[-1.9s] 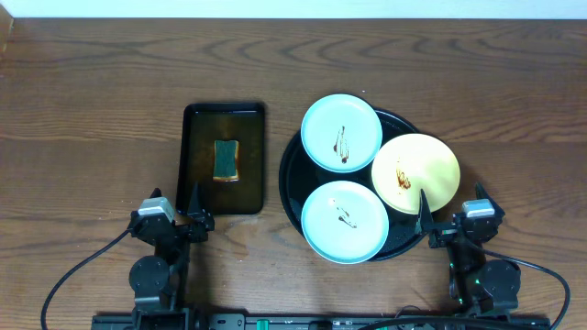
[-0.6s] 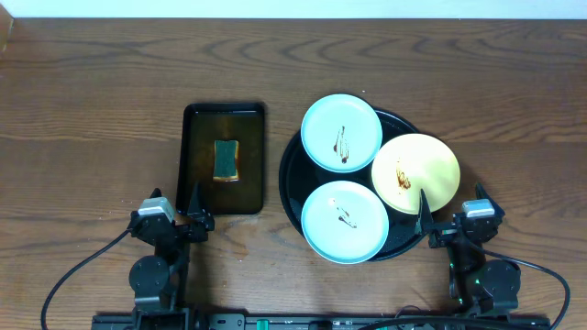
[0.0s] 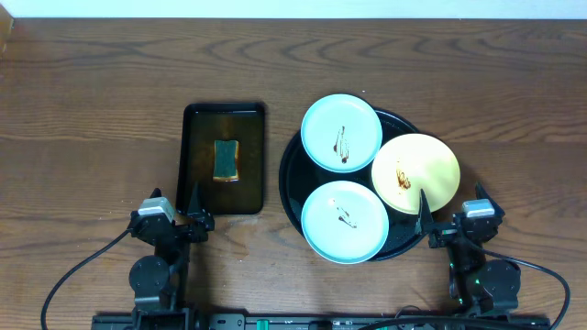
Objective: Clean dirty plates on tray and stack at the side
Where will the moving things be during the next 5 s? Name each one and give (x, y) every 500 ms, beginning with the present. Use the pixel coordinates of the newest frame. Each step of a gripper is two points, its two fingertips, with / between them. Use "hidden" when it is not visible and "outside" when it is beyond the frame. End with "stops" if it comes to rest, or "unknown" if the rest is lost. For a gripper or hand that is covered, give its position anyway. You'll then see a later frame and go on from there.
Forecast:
robot's left gripper: (160, 191)/(197, 185) (164, 201)/(200, 194) (158, 182)/(195, 173) (165, 159)/(201, 151) (203, 144)/(236, 143) (210, 155)/(238, 156) (217, 160)/(233, 161) (215, 153)/(233, 154) (213, 154)/(234, 155) (217, 159)/(235, 159) (222, 159)/(229, 159)
robot's right gripper: (422, 191)/(473, 185) (430, 190)/(480, 190) (429, 170)/(480, 171) (427, 158)/(476, 161) (445, 157)/(491, 168) stops

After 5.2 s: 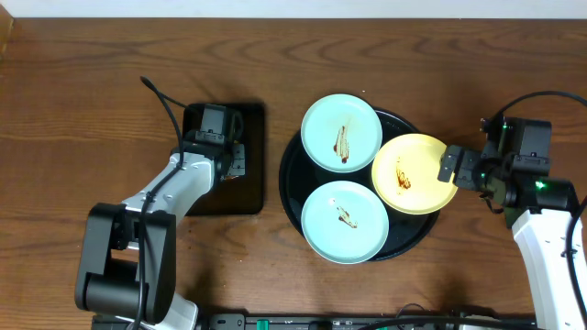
green and yellow sponge: (226, 160) (226, 159) (228, 156) (230, 153) (231, 151) (232, 148) (231, 143) (227, 123) (237, 144) (293, 132) (339, 131)
robot's left gripper: (225, 159)/(227, 159) (225, 160)/(227, 160) (221, 156)/(223, 156) (229, 157)/(230, 157) (229, 157)/(231, 157) (229, 157)/(231, 157) (229, 145)/(230, 145) (221, 121)/(223, 121) (231, 164)/(232, 164) (283, 127)/(284, 127) (371, 152)/(372, 153)
robot's right gripper: (442, 158)/(489, 169) (442, 158)/(489, 169) (440, 161)/(486, 172) (439, 168)/(469, 175) (438, 176)/(453, 180) (444, 178)/(444, 178) stops

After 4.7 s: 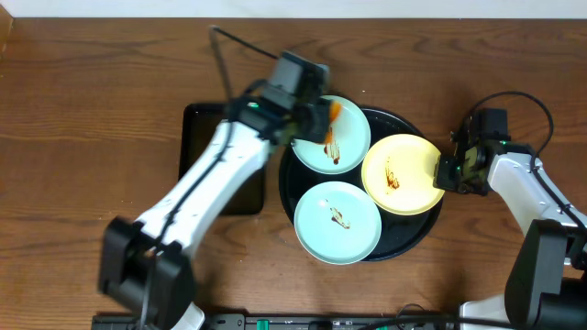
green and yellow sponge: (327, 123) (347, 137) (367, 151) (383, 162) (379, 163) (375, 163) (328, 153) (271, 140) (226, 129) stops
light blue plate: (338, 223) (337, 223) (337, 223) (336, 223) (331, 223) (326, 223) (325, 223) (325, 223) (324, 222) (321, 221) (319, 220)
robot's left gripper: (322, 121)/(324, 121) (392, 172)/(394, 173) (401, 179)/(403, 179) (372, 163)/(373, 164) (400, 214)/(402, 215) (375, 172)/(376, 172) (335, 144)/(336, 145) (237, 122)/(239, 122) (221, 124)/(222, 124) stops
robot's right gripper: (444, 181)/(444, 181) (444, 181)/(444, 181) (443, 183)/(443, 183) (442, 185)/(442, 185) (441, 187)/(441, 187) (441, 187)/(441, 187) (431, 189)/(446, 192) (426, 189)/(442, 193) (427, 190)/(440, 193) (425, 190)/(438, 195) (422, 185)/(437, 190)

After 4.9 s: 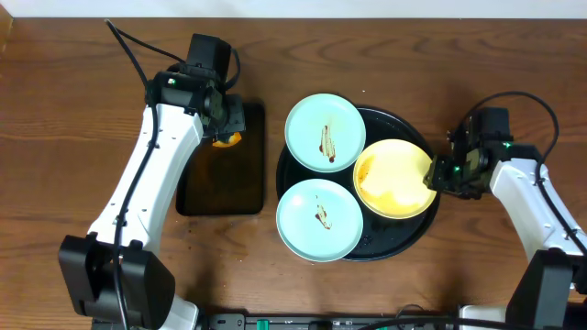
green and yellow sponge: (227, 129) (227, 130) (227, 131) (227, 131) (226, 136) (217, 143) (212, 147) stops
yellow plate: (395, 179) (393, 179) (390, 179) (391, 174) (406, 156) (398, 141) (394, 125) (397, 118) (450, 115) (484, 129) (484, 141)
robot's left gripper: (221, 124)/(223, 124) (221, 124)/(223, 124) (221, 124)/(223, 124) (221, 126)/(223, 126) (221, 129)/(223, 128) (208, 138)/(210, 138) stops
robot's right gripper: (424, 180)/(439, 185) (416, 194)/(431, 201) (421, 189)/(422, 190) (429, 187)/(429, 187) (452, 153)/(452, 153) (427, 133)/(427, 133) (410, 113)/(410, 113) (416, 104)/(416, 104) (470, 102)/(470, 102) (532, 142)/(532, 142) (522, 154)/(526, 156)

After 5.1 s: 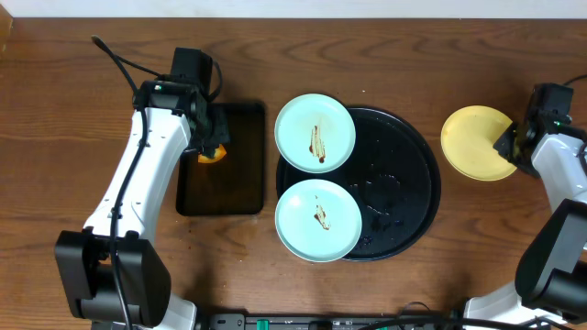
green and yellow sponge: (212, 146) (212, 146) (212, 146) (212, 146) (212, 146) (212, 146) (212, 147) (240, 146) (290, 157) (363, 189) (339, 183)
light blue plate: (318, 220) (318, 220) (318, 221) (315, 223) (308, 223) (308, 223) (310, 232) (334, 213) (351, 197) stops
light blue plate: (315, 133) (315, 133) (312, 134) (304, 138) (305, 141) (305, 141) (305, 141) (311, 132) (315, 125) stops
round black tray: (359, 182) (359, 182) (357, 182) (351, 182) (346, 182) stops
robot's left gripper: (206, 141)/(208, 140) (206, 141)/(208, 140) (206, 141)/(208, 140) (206, 141)/(208, 140) (205, 141)/(209, 140) (205, 141)/(209, 141) (205, 142)/(209, 141) (219, 142)/(221, 142) (293, 155)/(294, 155) (362, 187)/(363, 188) (354, 195)/(355, 195)
robot's right gripper: (514, 152)/(524, 158) (464, 172)/(465, 172) (441, 180)/(441, 180) (432, 167)/(434, 168) (406, 155)/(421, 158) (344, 215)/(357, 214) (346, 233)/(346, 233) (385, 201)/(385, 201) (391, 202)/(391, 202) stops

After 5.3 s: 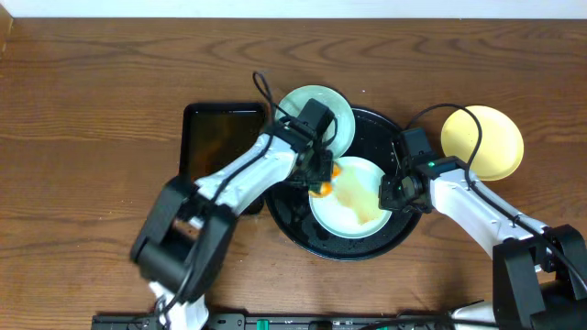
green and yellow sponge: (324, 179) (240, 151) (221, 168) (226, 163) stops
light blue plate: (351, 197) (352, 197) (352, 197) (354, 196) (360, 188) (367, 181) (386, 180) (383, 187) (369, 193) (365, 194) (361, 194)
robot's left gripper: (319, 177)/(320, 177) (220, 140)/(222, 140) (203, 168)/(204, 167) (204, 155)/(229, 152) stops
robot's right gripper: (392, 202)/(392, 202) (389, 206)/(394, 206) (389, 206)/(394, 206) (387, 205)/(396, 206) (390, 196)/(390, 196) (407, 171)/(407, 171) (431, 158)/(431, 158) (421, 179)/(421, 179) (401, 190)/(409, 189) (376, 177)/(417, 174) (395, 174)/(395, 174)

